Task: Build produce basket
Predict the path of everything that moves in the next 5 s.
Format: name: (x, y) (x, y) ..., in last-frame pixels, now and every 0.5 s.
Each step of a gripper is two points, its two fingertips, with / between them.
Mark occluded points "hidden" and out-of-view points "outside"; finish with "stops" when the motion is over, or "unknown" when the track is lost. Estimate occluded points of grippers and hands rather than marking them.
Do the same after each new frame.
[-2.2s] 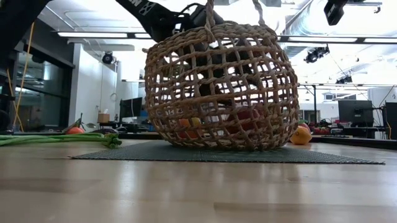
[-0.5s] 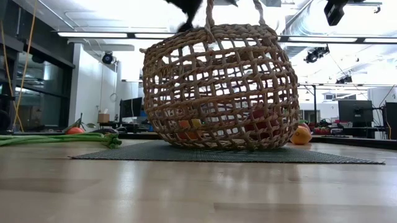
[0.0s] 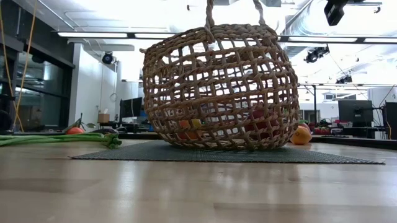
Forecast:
robot's right gripper: outside outside outside outside outside outside outside/(301, 23) (362, 20)/(371, 52) outside outside outside

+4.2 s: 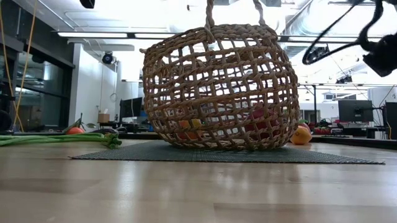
yellow banana: hidden hidden hidden hidden hidden hidden hidden (190, 5) (194, 24) (199, 47) (194, 47)
robot's right gripper: outside outside outside outside outside outside outside outside (192, 32)/(199, 38) (200, 44)/(207, 47) (184, 48)/(191, 52)

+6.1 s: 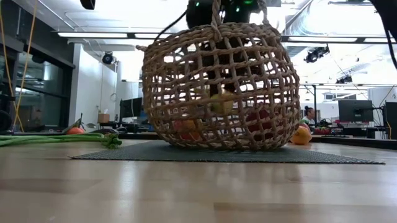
yellow banana: (216, 103) (215, 112) (214, 121) (212, 131) stops
robot's right gripper: (214, 101)/(222, 102) (214, 127)/(223, 127) (212, 127)/(224, 127) (207, 127)/(228, 126) (189, 94)/(210, 104) outside/(185, 26) outside/(257, 0) outside/(278, 2) outside/(278, 11) outside/(273, 8) outside/(272, 6)

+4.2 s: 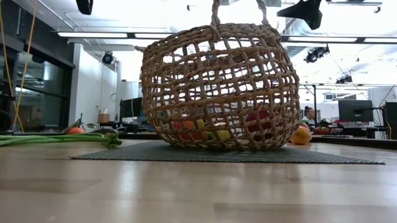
robot's left gripper: outside outside outside outside outside (8, 17)/outside outside outside outside outside outside
robot's right gripper: outside/(275, 14) outside/(272, 6) outside/(272, 4) outside outside outside outside stops

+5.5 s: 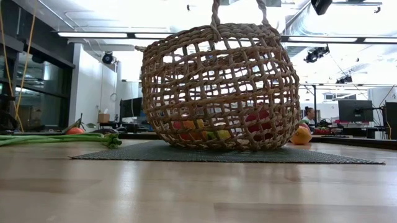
red chili pepper: hidden hidden hidden hidden (210, 49) (221, 71) (227, 99) (228, 107) (224, 123) stops
robot's left gripper: outside outside outside outside (199, 39)/(202, 35) (210, 91)/(213, 89) (216, 113)/(221, 111) (215, 120)/(220, 119) (217, 108)/(228, 106) (221, 108)/(236, 94) (227, 76)/(243, 57)

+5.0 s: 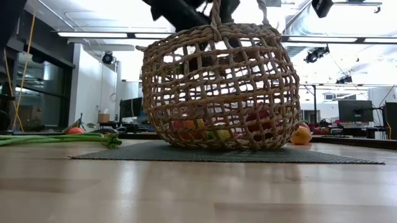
robot's left gripper: (227, 76)/(243, 57) (204, 8)/outside outside outside outside stops
robot's right gripper: outside outside outside outside outside outside outside/(287, 26) (286, 31)/(307, 45) (292, 102)/(321, 110) (288, 125)/(316, 132) (290, 136)/(318, 142)

